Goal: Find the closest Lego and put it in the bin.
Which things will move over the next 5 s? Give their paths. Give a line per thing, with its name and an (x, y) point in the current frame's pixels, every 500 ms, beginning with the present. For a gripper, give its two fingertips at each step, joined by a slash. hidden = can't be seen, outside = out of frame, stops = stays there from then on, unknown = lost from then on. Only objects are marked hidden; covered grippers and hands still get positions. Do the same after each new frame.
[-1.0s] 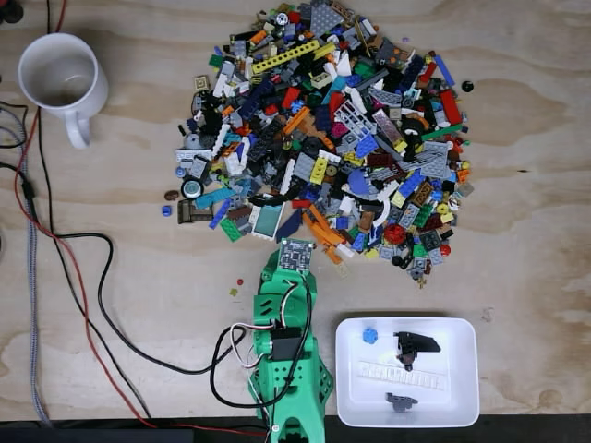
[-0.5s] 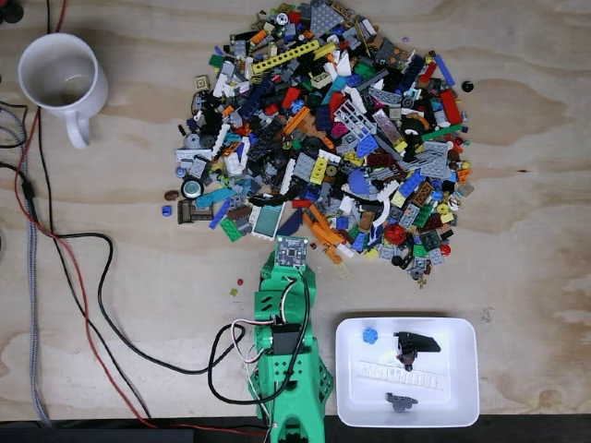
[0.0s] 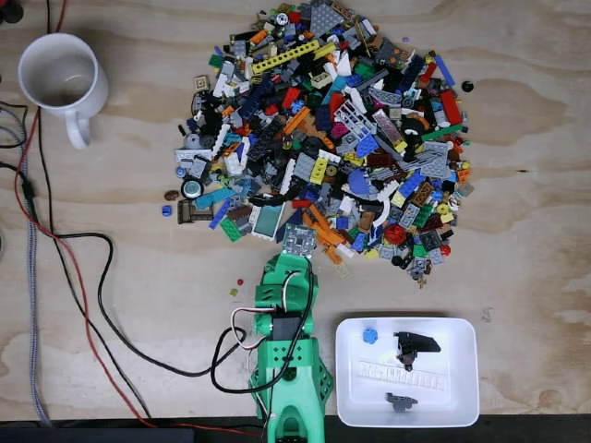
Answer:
gripper: (293, 260)/(292, 260) (287, 251)/(273, 240) (301, 245)/(289, 233) (298, 234)/(291, 227) (298, 235)/(298, 235) (295, 245)/(284, 238) (297, 246)/(284, 240) (297, 241)/(296, 241) (309, 229)/(308, 229) (397, 334)/(396, 333) (407, 374)/(405, 364)

